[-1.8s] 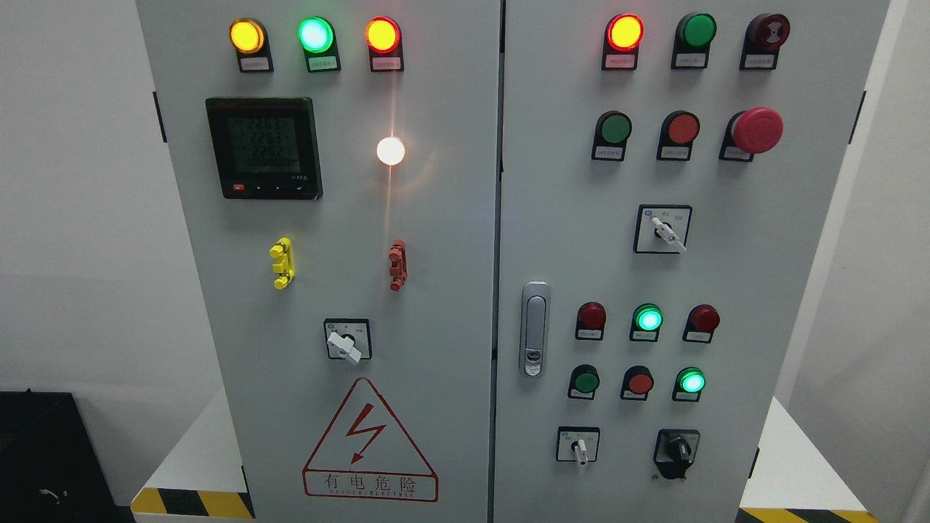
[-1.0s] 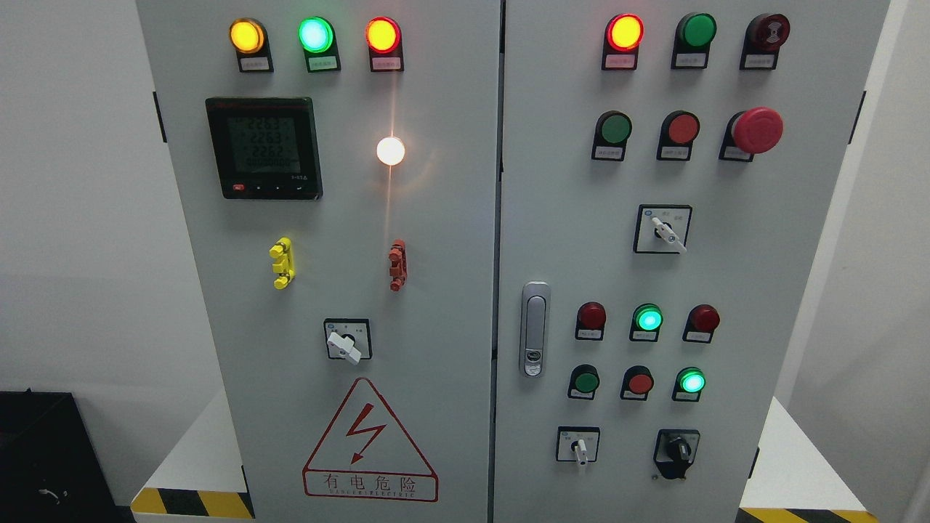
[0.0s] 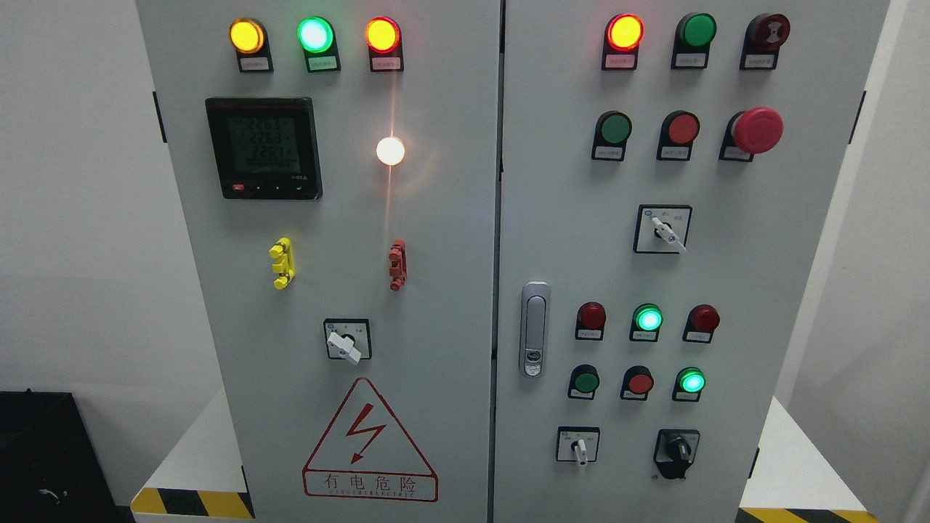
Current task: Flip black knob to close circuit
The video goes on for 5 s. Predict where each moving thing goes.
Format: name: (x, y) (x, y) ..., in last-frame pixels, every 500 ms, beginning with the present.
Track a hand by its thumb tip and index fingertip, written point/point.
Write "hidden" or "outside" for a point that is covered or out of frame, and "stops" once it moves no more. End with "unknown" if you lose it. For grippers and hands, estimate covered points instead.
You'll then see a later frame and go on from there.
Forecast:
right robot hand: outside outside outside outside outside outside outside outside (653, 495)/(707, 512) (656, 478)/(713, 501) (660, 472)/(717, 495)

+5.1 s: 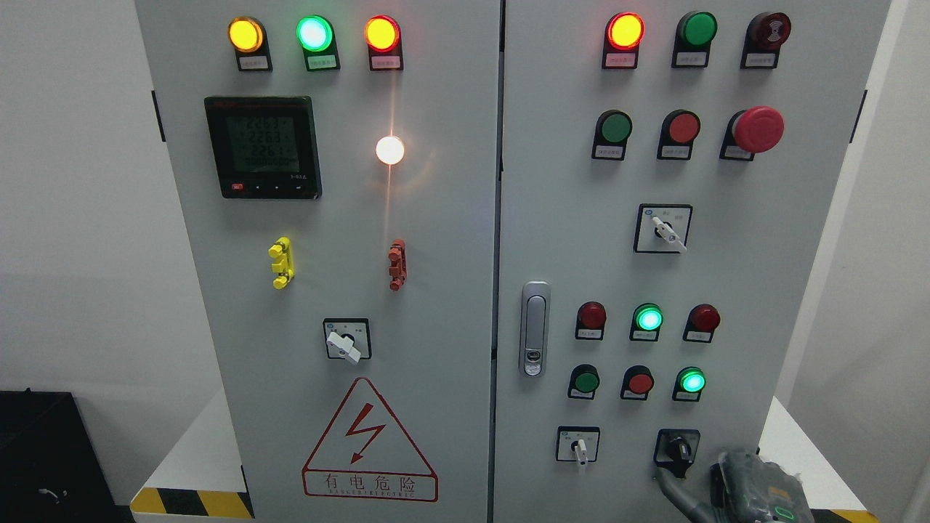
right robot hand: (661, 471)/(718, 494) (662, 470)/(721, 494) (664, 469)/(723, 494) (666, 469)/(726, 494) (673, 472)/(733, 496) (682, 475)/(740, 498) (685, 474)/(743, 498) (686, 474)/(743, 497) (682, 474)/(736, 500) (676, 487)/(721, 511) (674, 503)/(711, 520)

